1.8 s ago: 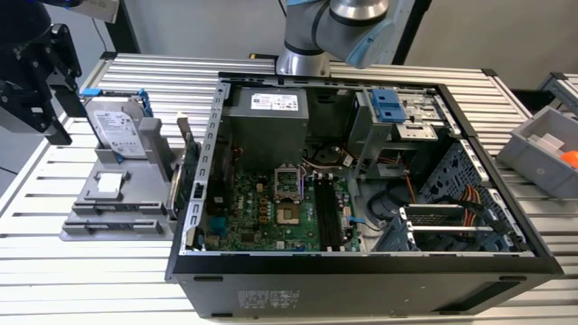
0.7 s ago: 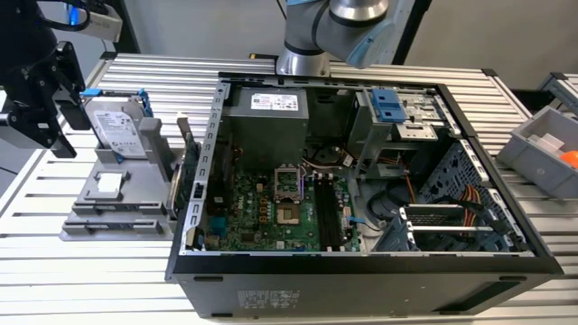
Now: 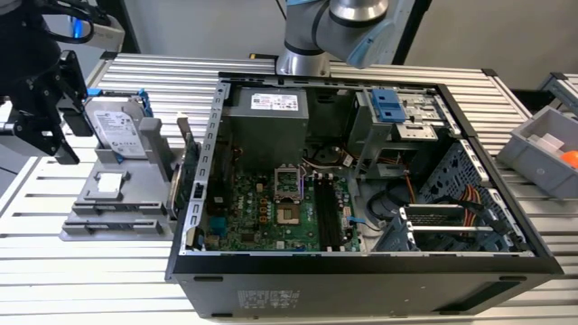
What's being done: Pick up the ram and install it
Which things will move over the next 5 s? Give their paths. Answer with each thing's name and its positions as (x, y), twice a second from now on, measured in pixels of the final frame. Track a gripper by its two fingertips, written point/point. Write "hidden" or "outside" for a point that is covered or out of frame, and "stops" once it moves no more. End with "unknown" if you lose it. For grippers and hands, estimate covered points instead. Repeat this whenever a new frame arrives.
gripper: (86, 118)/(61, 168) (89, 122)/(64, 173) (91, 126)/(66, 176) (91, 128)/(67, 178) (92, 129)/(68, 179) (93, 131)/(69, 180) (94, 132)/(71, 182) (95, 134)/(72, 184) stops

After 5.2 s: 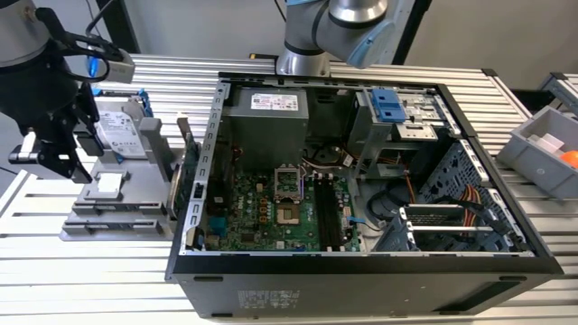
gripper: (97, 138)/(75, 187) (99, 140)/(77, 190) (100, 143)/(80, 192) (102, 145)/(81, 194) (102, 147)/(82, 196) (103, 150)/(82, 200) (104, 153)/(83, 202) (107, 158)/(86, 208) (108, 160)/(87, 209) (108, 162)/(88, 212) (108, 165)/(89, 215)

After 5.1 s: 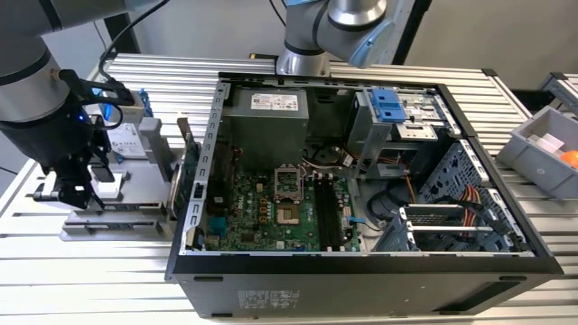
gripper: (108, 166)/(89, 215) (108, 168)/(89, 218) (109, 171)/(90, 221) (109, 173)/(91, 224) (109, 176)/(92, 226) (110, 178)/(92, 229) stops

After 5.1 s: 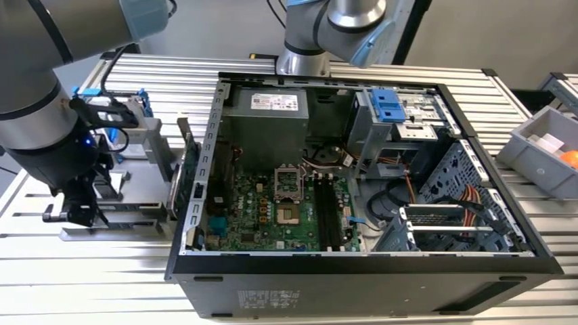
gripper: (110, 182)/(93, 232) (112, 185)/(96, 235) (115, 188)/(98, 238) (117, 191)/(100, 240) (120, 192)/(102, 240) (121, 194)/(102, 242) (121, 196)/(102, 245) (121, 198)/(103, 246) (121, 198)/(103, 247) (115, 225)/(115, 225) (115, 225)/(115, 225)

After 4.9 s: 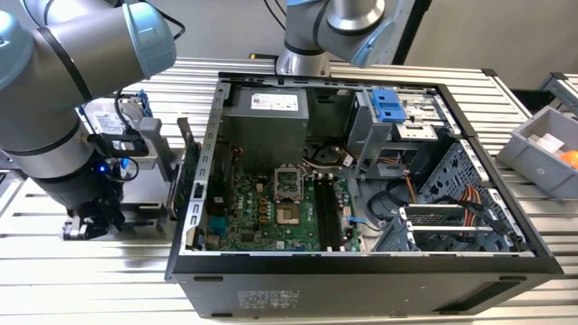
RAM stick: (112, 226) (112, 225) (112, 225) (109, 222) (105, 217) (102, 213) (98, 209) (95, 205) (92, 200) (88, 195) (83, 188)
gripper: (115, 225)/(115, 225) (115, 225)/(115, 225) (115, 225)/(115, 225) (114, 222)/(114, 222) (110, 217)/(110, 217) (107, 213)/(107, 213) (104, 209)/(104, 209) (100, 204)/(100, 204) (97, 199)/(97, 199) (93, 194)/(93, 194) (89, 188)/(89, 188)

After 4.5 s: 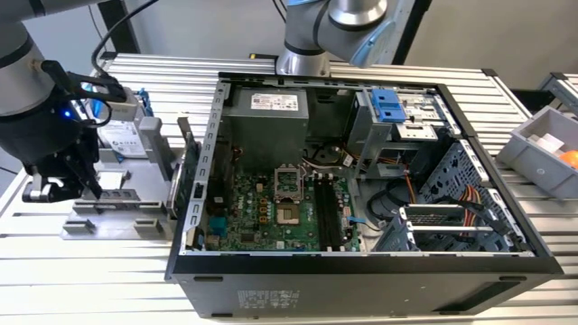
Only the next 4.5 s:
RAM stick: (88, 195) (83, 188) (78, 181) (74, 175) (70, 170) (66, 164) (63, 161) (60, 157) (58, 153) (55, 150)
gripper: (93, 194)/(93, 194) (89, 188)/(89, 188) (85, 182)/(85, 182) (80, 175)/(80, 175) (76, 170)/(76, 170) (72, 164)/(72, 164) (69, 160)/(69, 160) (65, 155)/(65, 155) (62, 150)/(62, 150) (60, 148)/(60, 148)

